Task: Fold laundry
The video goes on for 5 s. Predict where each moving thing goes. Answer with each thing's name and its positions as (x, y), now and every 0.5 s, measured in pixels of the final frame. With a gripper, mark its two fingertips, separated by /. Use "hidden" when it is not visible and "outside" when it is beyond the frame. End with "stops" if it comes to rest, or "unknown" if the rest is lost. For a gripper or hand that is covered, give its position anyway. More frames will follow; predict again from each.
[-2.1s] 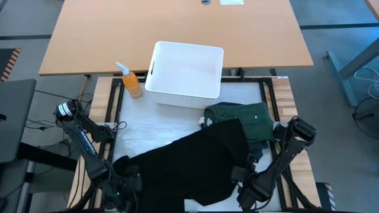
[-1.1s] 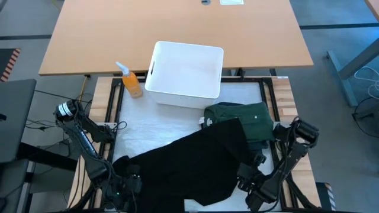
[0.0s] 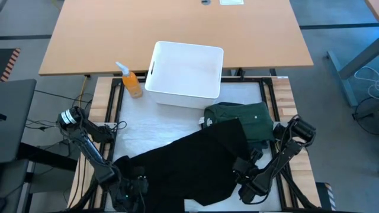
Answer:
black shirt: (185, 169) (184, 169) (183, 168) (182, 167) (181, 164) (181, 156) (181, 157) (182, 160) (182, 163) stops
robot's left gripper: (150, 187)/(148, 198) (152, 185)/(151, 195) (155, 188)/(155, 188) (142, 158)/(142, 158) (146, 129)/(146, 129) (142, 104)/(142, 104) (140, 115)/(140, 115) (130, 157)/(130, 157) (134, 167)/(134, 167) (139, 167)/(139, 167) (138, 168)/(138, 168)
robot's right gripper: (242, 158)/(243, 157) (243, 159)/(244, 158) (245, 158)/(245, 158) (231, 159)/(231, 159) (231, 106)/(231, 106) (233, 90)/(233, 90) (242, 117)/(242, 116) (245, 135)/(245, 135) (248, 140)/(248, 136) (238, 121)/(241, 113) (233, 110)/(238, 106)

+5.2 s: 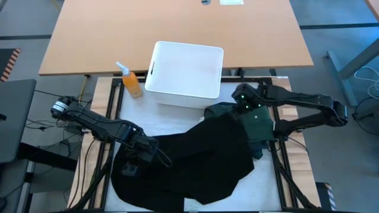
robot's left gripper: (138, 169)/(138, 169) (138, 169)/(138, 169) (138, 169)/(138, 169) (139, 166)/(139, 166) (132, 167)/(132, 171) (139, 146)/(139, 152) (130, 138)/(130, 144) (134, 137)/(134, 142) (123, 144)/(123, 144) (112, 147)/(112, 147) (107, 140)/(107, 140)
robot's right gripper: (229, 114)/(233, 110) (231, 115)/(233, 113) (238, 108)/(239, 108) (237, 104)/(244, 100) (224, 131)/(227, 124) (206, 167)/(207, 159) (202, 172)/(202, 164) (201, 173)/(202, 165) (192, 177)/(194, 169) (185, 165)/(187, 158) (167, 170)/(169, 164)

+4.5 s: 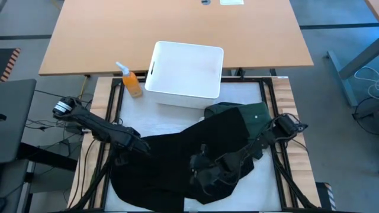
robot's left gripper: (112, 147)/(112, 147) (107, 140)/(107, 140) (106, 141)/(106, 141) (106, 142)/(106, 142) (106, 145)/(106, 145) (110, 147)/(110, 147) (109, 148)/(109, 148) (104, 158)/(104, 158) (102, 162)/(102, 162) (98, 164)/(97, 169) (122, 157)/(120, 163)
robot's right gripper: (185, 165)/(187, 158) (167, 170)/(169, 164) (152, 189)/(152, 185) (168, 198)/(168, 197) (151, 201)/(150, 199) (158, 212)/(155, 201) (160, 204)/(160, 203) outside outside (213, 186)/(211, 178) (217, 172)/(216, 166)

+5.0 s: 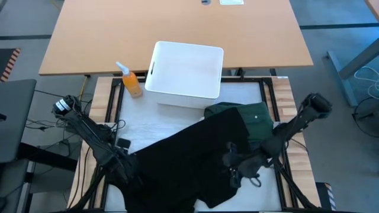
robot's left gripper: (122, 157)/(120, 163) (123, 164)/(120, 169) (119, 164)/(117, 170) (118, 167)/(115, 173) (119, 167)/(118, 170) (114, 178)/(114, 178) (109, 176)/(109, 176) (108, 173)/(108, 173) (105, 172)/(104, 178) (115, 176)/(113, 181) (127, 176)/(126, 181)
robot's right gripper: (217, 172)/(216, 166) (218, 171)/(217, 164) (217, 163)/(216, 156) (216, 163)/(215, 157) (216, 163)/(214, 157) (196, 160)/(195, 154) (174, 147)/(175, 142) (178, 139)/(179, 135) (178, 138)/(179, 134) (181, 148)/(182, 144) (185, 156)/(185, 151)

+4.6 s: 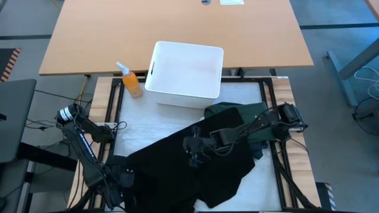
robot's left gripper: (122, 175)/(121, 181) (128, 177)/(127, 183) (130, 180)/(129, 184) (131, 183)/(131, 183) (132, 187)/(132, 187) (133, 183)/(132, 189) (127, 183)/(126, 194) (129, 182)/(129, 193) (129, 196)/(129, 196) (127, 188)/(127, 188) (132, 211)/(132, 211)
robot's right gripper: (181, 150)/(182, 146) (185, 156)/(185, 152) (185, 155)/(185, 151) (186, 157)/(186, 153) (186, 158)/(186, 154) (186, 159)/(186, 155) (186, 160)/(186, 155) (187, 160)/(187, 156) (187, 161)/(187, 156) (189, 167)/(189, 162) (191, 166)/(191, 162)

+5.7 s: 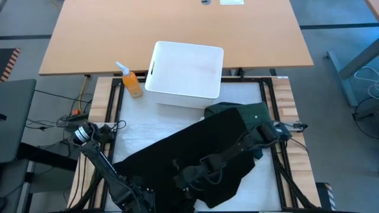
robot's left gripper: (135, 203)/(135, 203) (129, 201)/(129, 201) (128, 202)/(128, 202) (128, 202)/(128, 202) (129, 202)/(129, 202) (130, 199)/(130, 199) (126, 180)/(126, 180) (123, 166)/(123, 166) (123, 163)/(123, 165) (125, 176)/(125, 181) (131, 205)/(131, 205)
robot's right gripper: (171, 187)/(169, 183) (163, 197)/(160, 192) (163, 195)/(158, 188) (163, 192)/(161, 187) (163, 190)/(162, 188) (166, 185)/(166, 184) (160, 162)/(160, 161) (158, 153)/(158, 153) (161, 152)/(161, 148) (182, 157)/(180, 149) (185, 172)/(184, 165)

